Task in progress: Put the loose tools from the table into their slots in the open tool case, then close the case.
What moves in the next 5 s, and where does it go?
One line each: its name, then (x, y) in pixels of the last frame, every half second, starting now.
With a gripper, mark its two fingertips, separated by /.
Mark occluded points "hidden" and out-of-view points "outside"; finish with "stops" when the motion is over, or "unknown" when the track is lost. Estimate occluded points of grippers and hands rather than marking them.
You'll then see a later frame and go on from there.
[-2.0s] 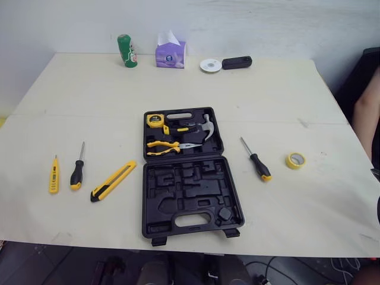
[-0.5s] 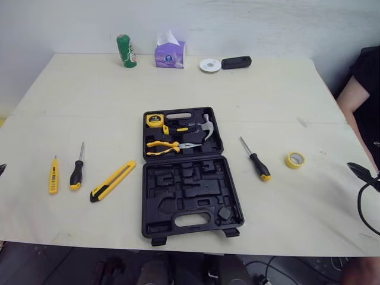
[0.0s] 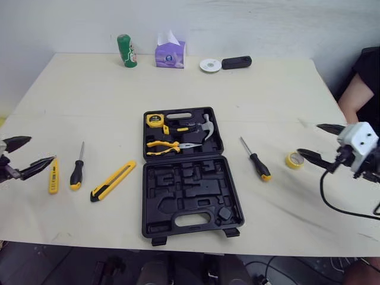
black tool case: (189, 175) (191, 175) (191, 175) (191, 175) (190, 172) (190, 180) (194, 186) (197, 189) (197, 189) (198, 189) (194, 189)
black and yellow screwdriver: (78, 169) (79, 168) (79, 168) (80, 167) (81, 166) (87, 163) (85, 164) (86, 164) (85, 164) (86, 165) (80, 168)
black and yellow screwdriver: (257, 162) (259, 162) (259, 162) (259, 162) (261, 162) (265, 164) (264, 163) (264, 164) (265, 164) (265, 164) (259, 162)
yellow voltage tester pen: (54, 176) (55, 175) (55, 175) (56, 173) (57, 172) (63, 169) (61, 170) (62, 169) (61, 170) (62, 171) (56, 175)
left gripper: (32, 138)/(55, 157) (99, 140)/(110, 160) (136, 164)/(137, 166) (146, 163)/(145, 166) (148, 157)/(148, 161) (156, 158)/(154, 161) (154, 167)/(153, 171) (122, 158)/(126, 163) (34, 136)/(53, 151) outside outside
right gripper: (316, 125)/(296, 150) (263, 128)/(253, 148) (232, 152)/(232, 155) (225, 153)/(226, 156) (225, 153)/(226, 156) (232, 167)/(233, 171) (233, 169)/(234, 172) (260, 158)/(257, 167) (338, 145)/(322, 174) (376, 159)/(362, 184) (354, 154)/(330, 176)

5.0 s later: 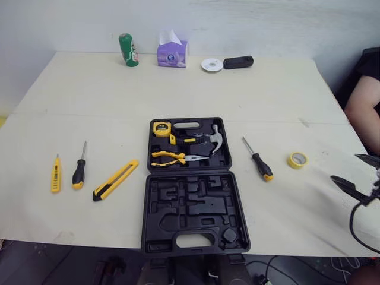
black tool case: (194, 189) (194, 189) (195, 189) (196, 189) (198, 189) (199, 189) (199, 189) (200, 189) (201, 189) stops
black and yellow screwdriver: (80, 168) (80, 168) (81, 167) (83, 166) (83, 164) (97, 148) (149, 123) (188, 157) (189, 169) (189, 180) (191, 180)
black and yellow screwdriver: (259, 162) (260, 162) (261, 162) (262, 163) (265, 163) (267, 164) (268, 164) (267, 164) (268, 165) (270, 165) (271, 165)
yellow voltage tester pen: (56, 175) (56, 174) (57, 173) (58, 172) (61, 170) (65, 168) (64, 168) (64, 168) (65, 167) (67, 166) (70, 165)
left gripper: outside (15, 153)/(33, 161) (51, 164)/(78, 164) (69, 167)/(97, 169) (72, 176)/(87, 175) (90, 158)/(102, 160) (139, 129)/(144, 139) (175, 156)/(172, 166) (176, 167)/(173, 176) (177, 177)/(175, 186) (179, 177)/(177, 185)
right gripper: (354, 154)/(330, 176) (294, 130)/(276, 157) (238, 123)/(232, 160) (230, 130)/(223, 170) (234, 135)/(227, 173) (245, 143)/(239, 181) (267, 141)/(257, 177) (265, 146)/(256, 181) (258, 151)/(251, 186) (251, 156)/(245, 191) (245, 157)/(238, 192)

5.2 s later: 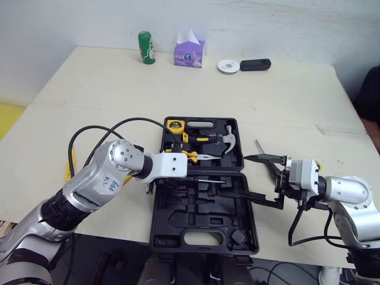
black and yellow screwdriver: (191, 180) (188, 181) (187, 181) (187, 181) (188, 182) (188, 182) (189, 184) (189, 185) (188, 184) (186, 184) (183, 185)
black and yellow screwdriver: (272, 166) (270, 165) (270, 165) (270, 165) (270, 166) (270, 166) (271, 167) (271, 169) (270, 166) (268, 166) (264, 165)
yellow voltage tester pen: (71, 164) (68, 166) (68, 166) (68, 166) (70, 166) (70, 167) (70, 168) (71, 170) (68, 171) (66, 172) (61, 174)
left gripper: (179, 177)/(178, 185) (191, 159)/(190, 183) (193, 152)/(194, 171) (193, 171)/(193, 174) (194, 175)/(193, 178) (185, 169)/(185, 175) (170, 155)/(172, 166) (154, 142)/(159, 157) (39, 140)/(65, 157) outside (12, 165)/(24, 181)
right gripper: (243, 157)/(236, 192) (247, 153)/(240, 188) (259, 153)/(250, 185) (267, 157)/(255, 188) (267, 154)/(256, 186) (275, 153)/(263, 184) (290, 153)/(275, 184) (305, 153)/(287, 183) (377, 154)/(345, 178) outside outside

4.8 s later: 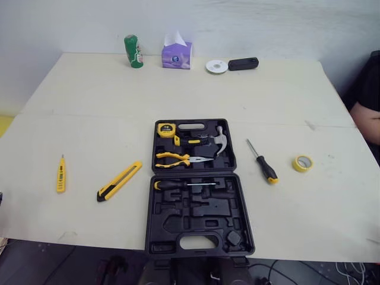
black and yellow screwdriver: (264, 164) (265, 165) (267, 165) (269, 165) (271, 162) (276, 153) (281, 144) (224, 159) (211, 186) (210, 192) (211, 191)
yellow voltage tester pen: (61, 175) (62, 174) (64, 172) (65, 170) (66, 168) (67, 168) (68, 167) (68, 167) (68, 166) (63, 169) (63, 169)
left gripper: (0, 177)/(2, 192) (29, 146)/(57, 164) (144, 147)/(150, 180) (191, 163)/(188, 202) (194, 164)/(192, 204) (194, 163)/(192, 201) (194, 162)/(192, 198) (169, 169)/(170, 205) (155, 178)/(157, 211) (156, 175)/(160, 207) (158, 174)/(161, 205)
right gripper: outside (372, 165)/(336, 180) (303, 153)/(281, 169) (284, 161)/(263, 175) (283, 164)/(264, 174) (286, 157)/(271, 166) (289, 150)/(279, 157) (240, 158)/(237, 173) (222, 182)/(218, 194) (220, 187)/(219, 197) (220, 186)/(219, 196)

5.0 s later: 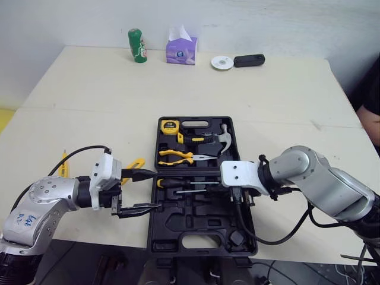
left gripper: (158, 174)/(161, 205) (157, 177)/(160, 208) (156, 176)/(160, 208) (156, 176)/(161, 208) (156, 173)/(160, 204) (158, 175)/(160, 206) (157, 176)/(160, 207) (155, 176)/(158, 206) (147, 175)/(152, 204) (64, 163)/(84, 182) (0, 187)/(4, 202)
right gripper: (220, 186)/(218, 196) (218, 187)/(217, 197) (213, 178)/(212, 200) (210, 159)/(209, 192) (205, 185)/(205, 194) (206, 189)/(206, 193) (206, 189)/(206, 193) (204, 189)/(204, 194) (208, 187)/(207, 193) (281, 159)/(270, 183) outside

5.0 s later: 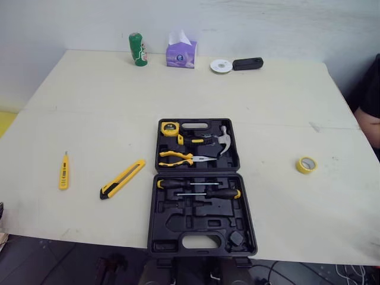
yellow voltage tester pen: (64, 172) (62, 173) (61, 173) (62, 172) (64, 171) (65, 169) (61, 171) (78, 142) (132, 162) (182, 191) (186, 196)
left gripper: (0, 187)/(3, 202) (8, 184)/(23, 191) (15, 181)/(44, 180) (27, 178)/(57, 177) (41, 176)/(68, 175) (55, 173)/(78, 173) (56, 176)/(67, 176) (73, 148)/(83, 149) (124, 162)/(129, 170) (172, 185)/(171, 197) (176, 189)/(175, 201)
right gripper: outside outside (322, 138)/(298, 159) (295, 135)/(276, 161) (261, 132)/(247, 164) (227, 129)/(219, 167) (228, 134)/(221, 172) (239, 135)/(232, 172) (243, 142)/(236, 179) (244, 152)/(237, 189) (245, 162)/(236, 199)

